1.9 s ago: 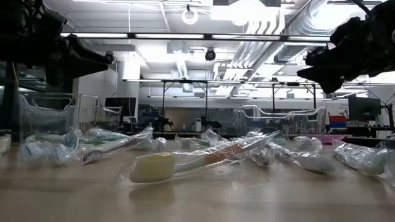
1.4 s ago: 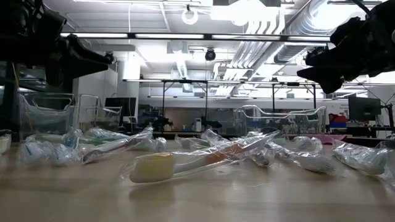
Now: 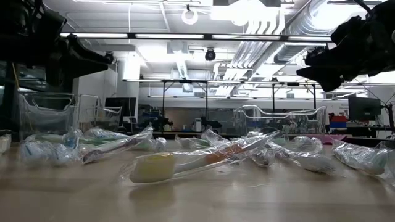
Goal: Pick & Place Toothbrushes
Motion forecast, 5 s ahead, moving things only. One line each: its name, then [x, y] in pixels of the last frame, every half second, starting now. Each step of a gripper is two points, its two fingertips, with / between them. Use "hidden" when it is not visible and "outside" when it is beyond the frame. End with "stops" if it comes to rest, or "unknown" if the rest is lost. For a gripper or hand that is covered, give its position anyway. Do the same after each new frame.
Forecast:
robot's left gripper: [106, 64]/[105, 70] [106, 62]/[105, 68] [102, 37]/[105, 43] [104, 26]/[107, 31] [105, 11]/[107, 20] outside outside outside outside outside outside
robot's right gripper: [304, 65]/[297, 74] [302, 55]/[296, 68] [289, 46]/[289, 58] [263, 67]/[270, 76] [231, 84]/[242, 91] [244, 111]/[258, 114] [253, 132]/[267, 131] [247, 136]/[261, 136] [240, 136]/[254, 136] [245, 142]/[258, 142] [249, 142]/[252, 142]

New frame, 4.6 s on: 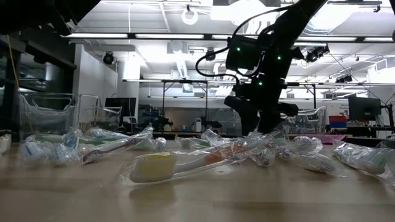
wrapped green toothbrush: [248, 142] [248, 141] [231, 125] [218, 103] [211, 91] [212, 82] [239, 83] [269, 95] [281, 98] [284, 110] [281, 128]
wrapped pink and white toothbrush: [249, 148] [249, 147] [241, 135] [231, 125] [229, 134] [229, 144] stops
robot's left gripper: outside outside outside/[102, 1] outside/[102, 2] outside/[102, 3] outside/[102, 4] outside/[103, 5] [102, 1]/[103, 6] stops
robot's right gripper: [245, 142]/[257, 142] [249, 142]/[250, 142] [231, 123]/[231, 123] [221, 97]/[221, 97] [211, 84]/[211, 84] [224, 78]/[224, 78] [255, 77]/[255, 76] [282, 92]/[282, 91] [287, 95]/[287, 95] [285, 95]/[285, 89] [274, 89]/[276, 86]

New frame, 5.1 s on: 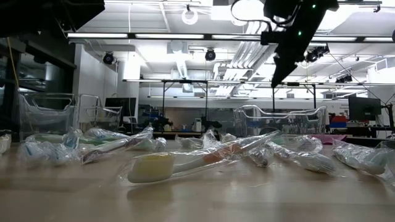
wrapped white and green toothbrush: [258, 145] [258, 145] [258, 145] [258, 145] [258, 144] [259, 135] [260, 110] [260, 92] [265, 109] [274, 144] [274, 144]
wrapped pink and white toothbrush: [229, 144] [229, 144] [229, 144] [229, 144] [229, 144] [228, 143] [226, 135] [226, 124] [227, 130] [231, 144] [231, 144]
robot's right gripper: [272, 87]/[273, 86] [262, 103]/[262, 103] [254, 130]/[253, 128] [257, 149]/[255, 145] [256, 148]/[255, 147] [257, 138]/[257, 138] [265, 107]/[265, 106] [264, 83]/[264, 83] [254, 71]/[254, 71] [251, 71]/[251, 71] [262, 120]/[260, 117]

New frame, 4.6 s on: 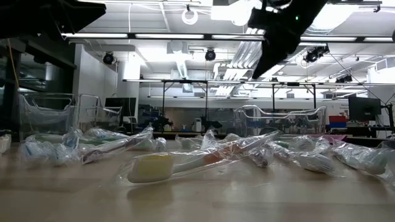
wrapped white and green toothbrush: [274, 144] [274, 144] [274, 144] [275, 137] [276, 101] [278, 82] [281, 88] [283, 105] [283, 120] [283, 129] [283, 129]
robot's right gripper: [253, 80]/[254, 80] [264, 129]/[261, 125] [265, 149]/[262, 146] [265, 147]/[265, 147] [257, 95]/[256, 95] [264, 75]/[264, 74] [266, 86]/[266, 86] [269, 104]/[269, 103] [269, 104]/[270, 101] [266, 76]/[272, 76] [255, 51]/[260, 57]

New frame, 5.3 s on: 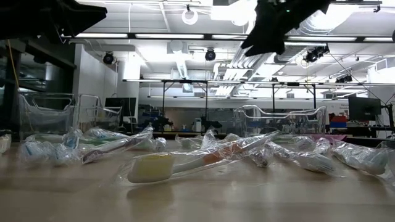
robot's right gripper: [239, 48]/[243, 56] [206, 59]/[213, 66] [193, 81]/[203, 88] [188, 90]/[200, 96] [188, 94]/[202, 99] [188, 117]/[202, 121] [192, 131]/[206, 135] [194, 135]/[208, 138] [195, 129]/[209, 132] [197, 138]/[212, 140] [200, 140]/[209, 141]

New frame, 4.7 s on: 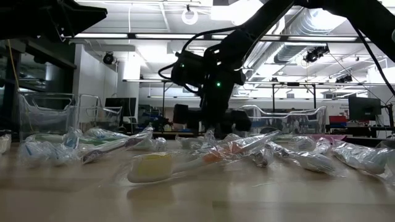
wrapped pale toothbrush: [201, 143] [200, 134] [199, 125] [215, 97] [253, 83] [267, 85] [274, 90] [279, 97] [279, 109] [278, 121] [278, 129]
robot's right gripper: [197, 138]/[212, 140] [203, 140]/[205, 140] [199, 128]/[199, 128] [215, 91]/[215, 91] [263, 74]/[264, 74] [279, 82]/[279, 82] [283, 86]/[283, 86] [283, 88]/[282, 88] [280, 89]/[279, 86] [266, 87]/[270, 86] [227, 70]/[232, 72]

